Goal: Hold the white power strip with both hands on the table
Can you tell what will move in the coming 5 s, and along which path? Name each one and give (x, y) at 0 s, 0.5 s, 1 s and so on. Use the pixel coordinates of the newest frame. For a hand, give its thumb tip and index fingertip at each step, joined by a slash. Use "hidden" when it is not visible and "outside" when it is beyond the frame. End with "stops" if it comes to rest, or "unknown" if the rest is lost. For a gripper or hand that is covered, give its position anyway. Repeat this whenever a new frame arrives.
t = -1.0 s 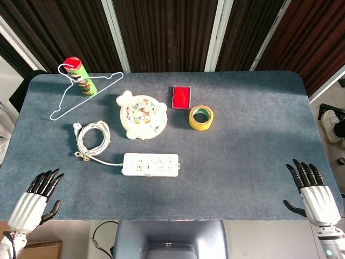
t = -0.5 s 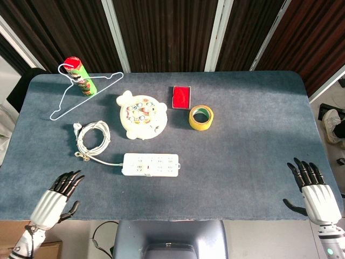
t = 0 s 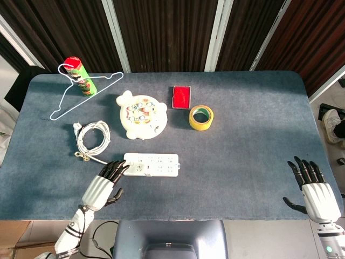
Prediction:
small white charger plug: (148, 169) (148, 169) hidden hidden hidden hidden hidden hidden (143, 169) (106, 168) (103, 172)
left robot hand: (122, 189)/(129, 166) (145, 183)/(155, 161) (149, 178)/(159, 157) (151, 177)/(159, 159) (154, 178)/(161, 162) (155, 179)/(162, 163) (156, 179)/(162, 164) (158, 178)/(164, 163) (144, 174)/(150, 158) (109, 174)/(113, 157) (106, 178)/(108, 156)
right robot hand: (283, 197)/(288, 161) (283, 197)/(287, 161) (284, 197)/(289, 161) (282, 198)/(285, 162) (242, 190)/(234, 164) (204, 189)/(189, 174) (190, 187)/(175, 173) (188, 187)/(173, 172) (199, 185)/(184, 169) (228, 177)/(214, 157) (232, 179)/(218, 159)

